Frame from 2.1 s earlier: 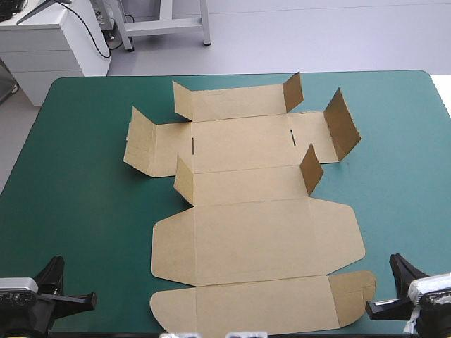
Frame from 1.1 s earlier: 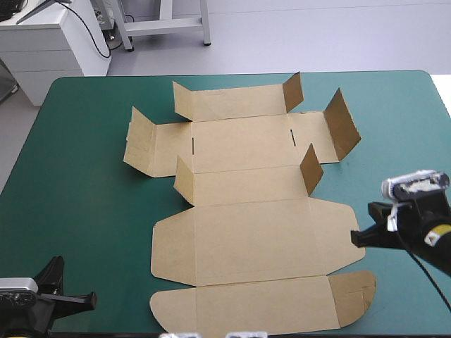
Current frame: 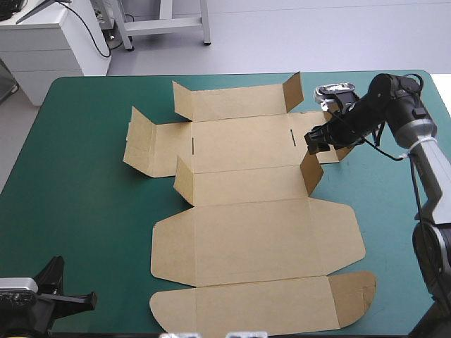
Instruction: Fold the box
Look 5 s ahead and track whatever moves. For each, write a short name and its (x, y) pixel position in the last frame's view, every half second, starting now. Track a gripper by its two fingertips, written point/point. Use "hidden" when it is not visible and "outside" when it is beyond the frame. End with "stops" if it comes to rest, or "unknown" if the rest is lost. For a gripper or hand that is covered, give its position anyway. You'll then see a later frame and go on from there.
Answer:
brown cardboard box: (249, 207) (247, 206) (246, 204) (244, 208) (241, 214) (239, 218) stops
left gripper: (61, 257)/(95, 299) (61, 257)/(95, 299) (61, 257)/(95, 299) (61, 257)/(94, 299) (61, 257)/(94, 299) (61, 257)/(93, 299) (61, 257)/(93, 299) (61, 257)/(93, 299) (61, 242)/(93, 280) (62, 221)/(94, 251) (71, 207)/(95, 224)
right gripper: (311, 150)/(327, 148) (304, 153)/(315, 151) (297, 155)/(303, 154) (280, 154)/(284, 152) (261, 153)/(264, 150) (244, 151)/(245, 147) (250, 152)/(251, 146) (257, 142)/(265, 125) (279, 158)/(295, 136) (309, 189)/(331, 168) (330, 227)/(351, 201)

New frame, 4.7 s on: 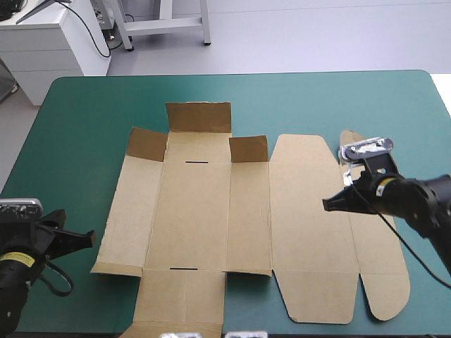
brown cardboard box: (240, 220) (240, 220) (240, 220) (240, 220) (241, 220) (243, 220) (242, 219) (247, 211) (252, 209) (256, 214) (260, 220)
left gripper: (63, 211)/(94, 237) (79, 203)/(96, 210) (94, 198)/(96, 188) (103, 202)/(92, 195) (118, 212)/(94, 221) (136, 220)/(122, 220) (138, 220)/(129, 217) (147, 184)/(140, 182) (178, 145)/(176, 146) (212, 124)/(213, 129) (223, 130)/(223, 136)
right gripper: (324, 205)/(348, 183) (336, 248)/(354, 218) (346, 284)/(360, 248) (347, 290)/(363, 253) (347, 288)/(364, 249) (347, 287)/(364, 247) (347, 287)/(364, 246) (347, 287)/(363, 246) (345, 285)/(360, 247) (343, 283)/(357, 248) (344, 277)/(359, 244)

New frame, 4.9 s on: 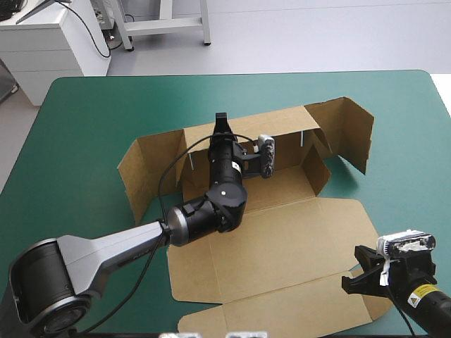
brown cardboard box: (260, 219) (260, 223) (258, 225) (257, 224) stops
left gripper: (222, 127)/(222, 134) (227, 139)/(226, 145) (229, 144)/(228, 150) (228, 143)/(226, 149) (228, 143)/(226, 149) (228, 143)/(226, 149) (228, 143)/(226, 149) (228, 143)/(226, 149) (228, 143)/(226, 149) (228, 143)/(227, 150) (231, 144)/(230, 151)
right gripper: (342, 282)/(357, 248) (350, 259)/(369, 232) (348, 209)/(372, 187) (342, 130)/(364, 123) (340, 104)/(356, 112) (337, 145)/(350, 148) (333, 181)/(345, 167) (329, 197)/(328, 177) (324, 200)/(309, 183) (316, 189)/(296, 177) (319, 169)/(302, 161)

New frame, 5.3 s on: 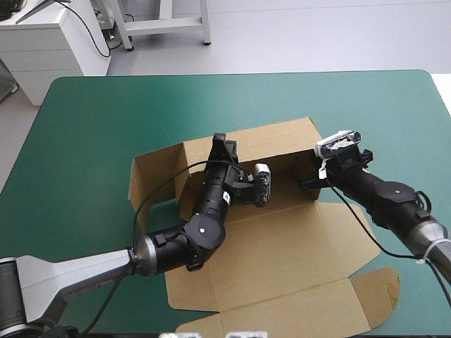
brown cardboard box: (256, 225) (259, 224) (273, 210) (273, 206) (273, 206) (273, 204) (266, 200) (267, 209) (267, 216) (272, 220) (272, 215)
left gripper: (231, 144)/(230, 151) (220, 138)/(227, 161) (214, 135)/(224, 179) (186, 111)/(211, 178) (131, 117)/(138, 136) (94, 145)/(94, 149) (96, 143)/(96, 147) stops
right gripper: (320, 161)/(311, 156) (321, 159)/(312, 154) (324, 142)/(316, 140) (324, 139)/(316, 137) (324, 139)/(316, 137) (326, 134)/(319, 132) (332, 117)/(324, 119) (345, 124)/(336, 126) (338, 135)/(328, 137) (329, 141)/(321, 143) (324, 142)/(314, 143)

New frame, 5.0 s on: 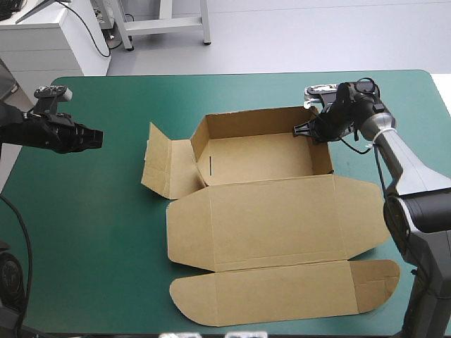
brown cardboard box: (272, 215) (271, 214) (271, 214) (270, 213) (271, 208) (277, 192) (282, 176) (291, 170) (300, 170) (304, 171) (308, 172)
left gripper: (99, 142)/(99, 146) (99, 142)/(99, 146) (99, 142)/(99, 146) (99, 142)/(99, 146) (107, 141)/(107, 145) (140, 136)/(140, 140) (173, 131)/(172, 135) (197, 129)/(196, 134) (216, 129)/(215, 134) (219, 126)/(218, 131) (222, 123)/(222, 128)
right gripper: (323, 142)/(314, 143) (330, 144)/(309, 146) (335, 148)/(306, 151) (328, 153)/(314, 157) (327, 142)/(318, 145) (338, 128)/(328, 130) (348, 114)/(337, 115) (355, 109)/(344, 110) (359, 110)/(349, 111) (362, 110)/(351, 112) (364, 111)/(353, 112)

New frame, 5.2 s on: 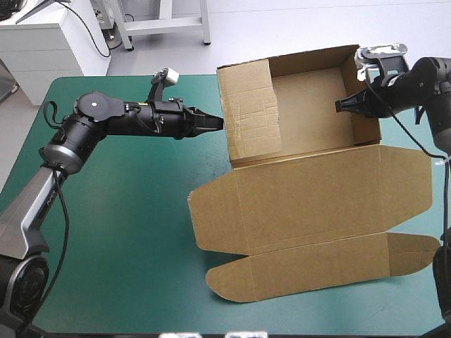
brown cardboard box: (309, 172) (311, 173) (313, 178) (314, 184) (299, 172) (292, 161) (277, 178) (258, 206) (253, 218) stops
left gripper: (223, 122)/(223, 127) (225, 124)/(224, 130) (228, 129)/(222, 134) (231, 134)/(215, 137) (232, 119)/(210, 127) (223, 108)/(206, 122) (206, 120)/(195, 125) (194, 146)/(185, 147) (190, 158)/(183, 158) (191, 160)/(182, 160) (195, 163)/(181, 162)
right gripper: (364, 111)/(354, 113) (365, 111)/(354, 113) (362, 111)/(352, 112) (358, 110)/(348, 111) (350, 92)/(340, 94) (350, 91)/(340, 93) (335, 109)/(326, 112) (312, 139)/(303, 141) (304, 151)/(296, 152) (305, 152)/(295, 155) (306, 153)/(290, 158)

